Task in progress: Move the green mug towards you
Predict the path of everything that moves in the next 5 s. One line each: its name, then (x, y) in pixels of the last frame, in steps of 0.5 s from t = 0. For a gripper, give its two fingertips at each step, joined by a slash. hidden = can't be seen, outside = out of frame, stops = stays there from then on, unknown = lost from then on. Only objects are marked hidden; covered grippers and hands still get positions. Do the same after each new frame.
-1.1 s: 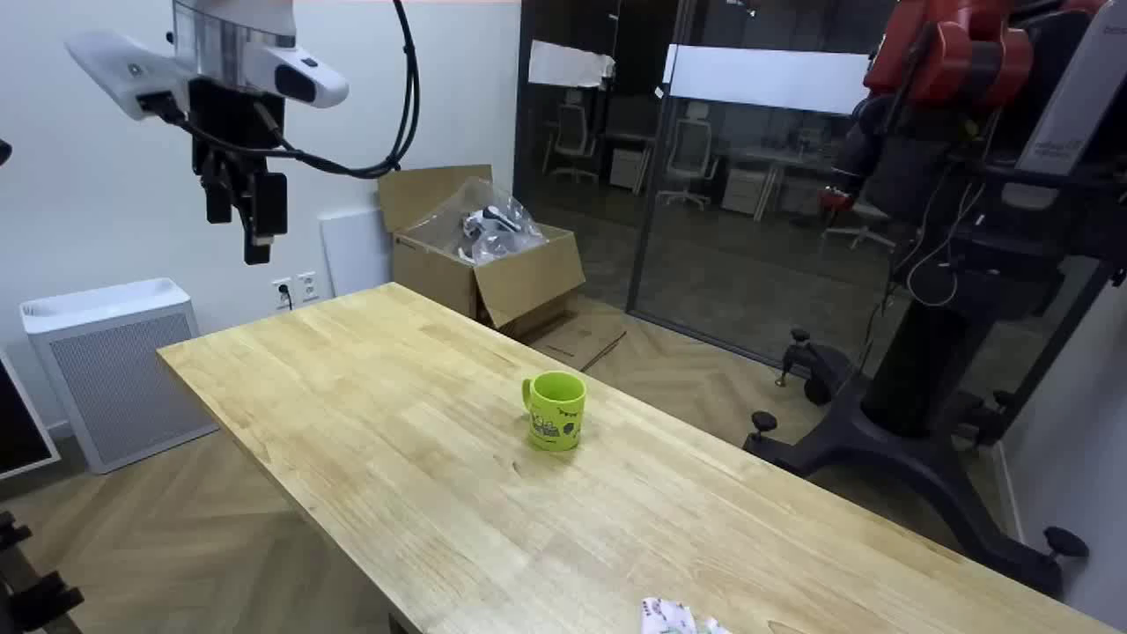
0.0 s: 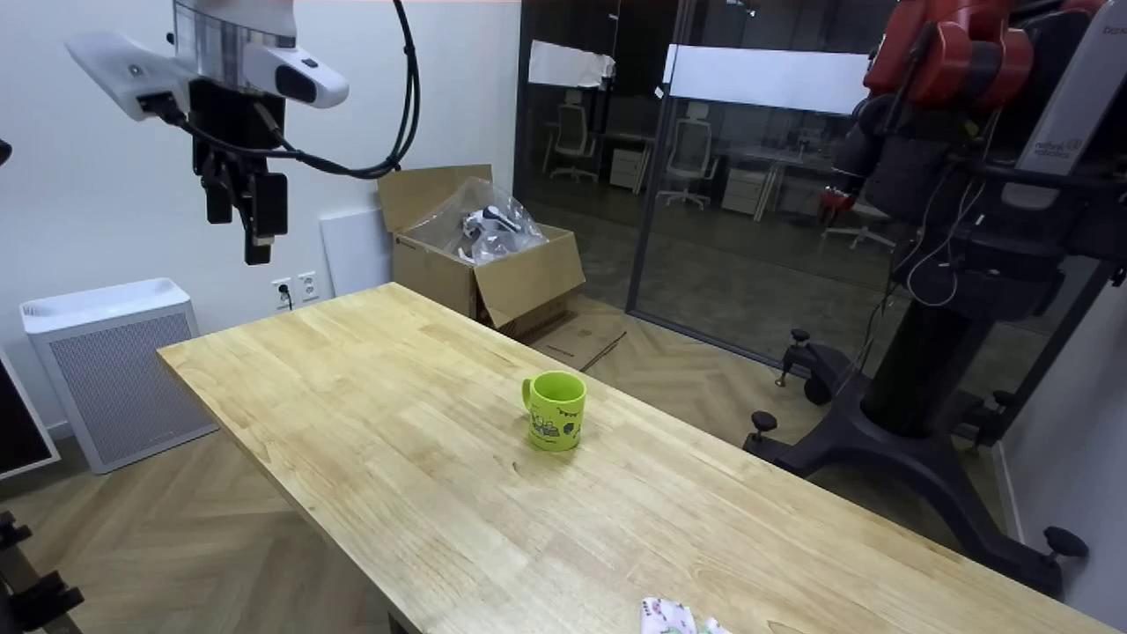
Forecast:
gripper: (258, 259)/(222, 221) (258, 259)/(222, 221) (258, 259)/(222, 221) (374, 265)/(331, 244) (417, 278)/(373, 262) (474, 313)/(431, 289) (523, 332)/(476, 306) (558, 342)/(514, 316) (580, 382)/(540, 356) (583, 394)/(543, 368) (588, 425)/(547, 399)

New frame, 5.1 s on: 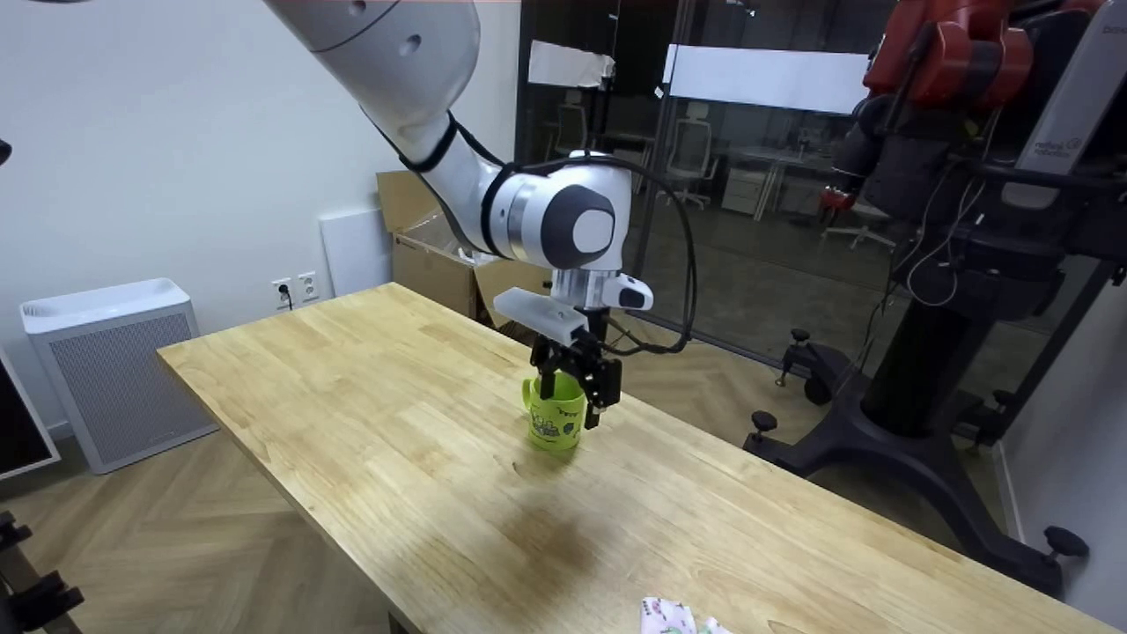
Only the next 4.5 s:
green mug: (555, 410) (555, 410) (555, 410) (553, 411) (543, 419) (512, 441) (486, 459) (463, 475) (454, 483) (453, 483)
gripper: (589, 426)/(549, 400) (599, 418)/(558, 394) (598, 421)/(561, 400) (585, 423)/(570, 414) (570, 418)/(566, 415) (539, 443)/(534, 439) (517, 461)/(513, 457) (474, 487)/(471, 482) (471, 497)/(464, 481) (491, 486)/(471, 444)

